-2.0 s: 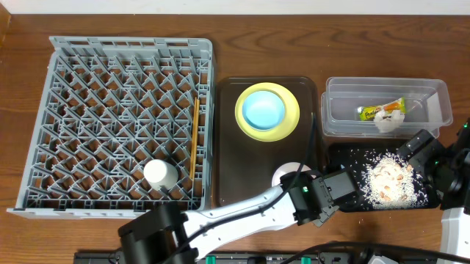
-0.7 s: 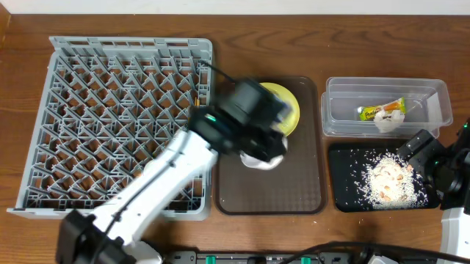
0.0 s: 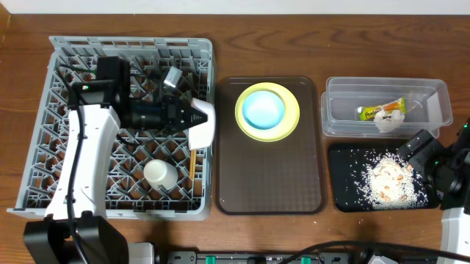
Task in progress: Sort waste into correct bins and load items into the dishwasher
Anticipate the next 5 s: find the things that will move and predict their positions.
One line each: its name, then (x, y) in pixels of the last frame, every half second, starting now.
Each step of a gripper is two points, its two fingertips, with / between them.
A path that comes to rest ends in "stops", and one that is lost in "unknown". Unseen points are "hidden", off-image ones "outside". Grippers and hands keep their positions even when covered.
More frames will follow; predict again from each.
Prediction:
pale pink bowl: (201, 124) (190, 130) (170, 133) (167, 135) (163, 137) (160, 139) stops
robot's left gripper: (204, 120)/(205, 120) (193, 118)/(194, 118) (170, 117)/(171, 114) (138, 111)/(146, 101) (145, 117)/(154, 112) (156, 146)/(159, 145) (139, 139)/(142, 137) (172, 126)/(176, 125) (129, 144)/(133, 142) (155, 112)/(169, 107) (238, 98)/(259, 101)

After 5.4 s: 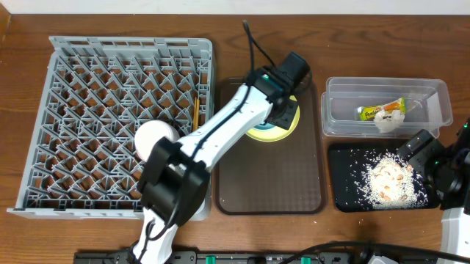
light blue bowl: (264, 110) (263, 111) (261, 111) (257, 113) (242, 104) (213, 75) (189, 72) (175, 78) (164, 95) stops
robot's left gripper: (267, 111)/(285, 118) (277, 115)/(290, 121) (276, 118)/(278, 119) (272, 124)/(273, 125) (267, 120)/(269, 120) (224, 63)/(225, 63) (187, 65)/(188, 64) (165, 71)/(165, 69) (137, 99)/(142, 89) (122, 80)/(124, 78) (161, 88)/(163, 87)

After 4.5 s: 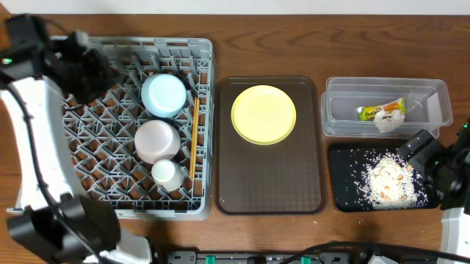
yellow plate: (264, 114) (264, 114) (264, 114) (264, 114) (264, 114) (264, 114) (264, 114) (257, 118) (251, 122) (251, 122) (263, 132)
robot's left gripper: (122, 80)/(124, 78) (161, 88)/(163, 87) (150, 92)/(153, 91) (165, 82)/(169, 81) (217, 96)/(234, 96) (269, 120)/(288, 126) (277, 132)/(290, 137) (277, 129)/(278, 129) (221, 63)/(226, 63) (245, 103)/(248, 103) (284, 147)/(286, 148)

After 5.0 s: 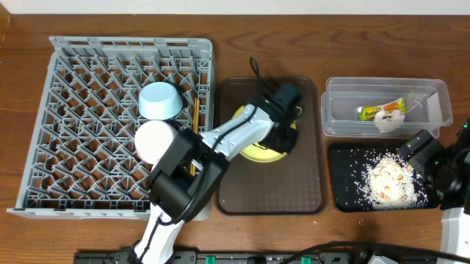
yellow plate: (263, 132) (268, 135) (269, 136) (269, 136) (276, 141) (265, 112) (199, 80) (189, 88) (198, 106) (204, 117) (204, 117)
robot's left gripper: (284, 147)/(286, 148) (280, 132)/(293, 138) (236, 115)/(260, 125) (227, 133)/(250, 138) (248, 135)/(250, 135) (233, 103)/(234, 103) (159, 73)/(161, 73) (167, 76)/(169, 76) (163, 77)/(183, 81) (148, 78)/(178, 76) (143, 86)/(185, 82)

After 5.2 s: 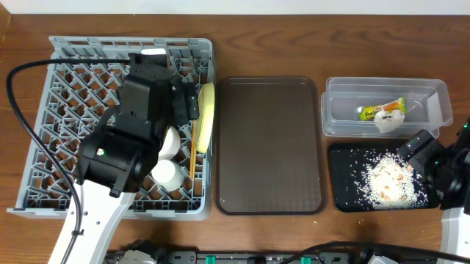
robot's left gripper: (143, 90)/(185, 86) (142, 90)/(185, 86) (142, 90)/(186, 86) (142, 90)/(186, 86) (143, 90)/(187, 87) (144, 91)/(187, 87) (144, 91)/(187, 87) (144, 91)/(187, 87) (144, 91)/(187, 87) (64, 144)/(111, 125) (79, 190)/(116, 168)
robot's right gripper: (409, 144)/(440, 176) (409, 144)/(440, 176) (409, 144)/(440, 176) (405, 139)/(440, 169) (392, 116)/(433, 123) (362, 141)/(395, 147) (342, 150)/(381, 150) stops

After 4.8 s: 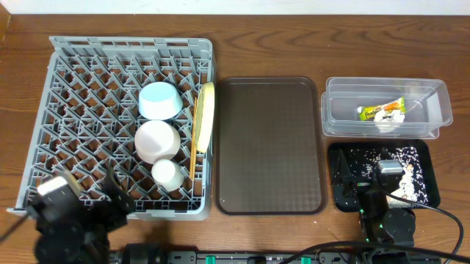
robot's left gripper: (68, 193)/(110, 171) (81, 154)/(114, 137) (106, 146)/(137, 136) (114, 149)/(150, 142) (121, 153)/(158, 148) stops

